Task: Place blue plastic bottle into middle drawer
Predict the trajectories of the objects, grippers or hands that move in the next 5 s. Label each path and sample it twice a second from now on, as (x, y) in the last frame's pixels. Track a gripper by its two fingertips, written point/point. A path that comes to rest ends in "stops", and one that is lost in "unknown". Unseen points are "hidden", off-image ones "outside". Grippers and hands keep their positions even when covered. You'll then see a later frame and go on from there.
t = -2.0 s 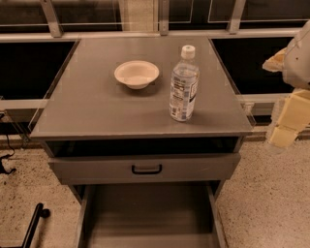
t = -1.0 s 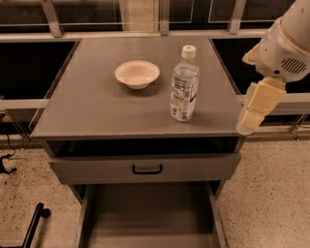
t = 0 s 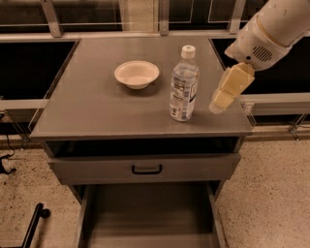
clear plastic bottle with white cap: (184, 86) (184, 86) (184, 86) (184, 86) (184, 85) (184, 85) (182, 86) (182, 85) (181, 85) (182, 82) (187, 74)
robot gripper with yellow fingers: (214, 111)/(216, 99) (204, 107)/(206, 96) (198, 108)/(200, 97) (184, 107)/(186, 96) (174, 107)/(178, 95) (170, 105)/(174, 94) (169, 102)/(173, 93) (170, 101)/(173, 93) (170, 99)/(174, 91) (172, 95)/(176, 87) (178, 87)/(180, 79)

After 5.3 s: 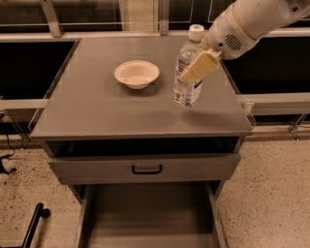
clear plastic bottle with white cap: (190, 68) (194, 68) (204, 73) (211, 77) (210, 85) (205, 99) (199, 123) (193, 147) (187, 160) (186, 172) (185, 183)
robot gripper with yellow fingers: (181, 81)/(184, 74) (186, 82)/(188, 74) (200, 86)/(200, 77) (206, 91)/(206, 81) (204, 100)/(205, 90) (198, 115)/(199, 103) (192, 140)/(193, 126) (186, 164)/(187, 148) (181, 177)/(182, 161) (180, 188)/(181, 171) (180, 199)/(180, 182)

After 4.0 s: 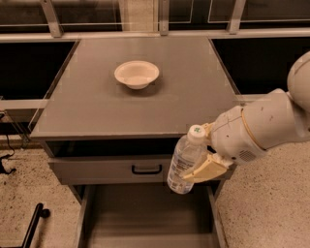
clear plastic bottle with white cap: (187, 160) (186, 172) (185, 183) (183, 195) (182, 200) (180, 204) (176, 214) (171, 219) (168, 223) (168, 225) (168, 226)
robot gripper with yellow fingers: (181, 177)/(182, 161) (180, 188)/(181, 171) (180, 199)/(180, 182) (178, 210)/(178, 193) (177, 215)/(176, 198) (175, 219)/(175, 202) (172, 228)/(172, 211) (167, 232)/(167, 216) (164, 236)/(164, 220) (164, 237)/(164, 222) (164, 238)/(163, 223)

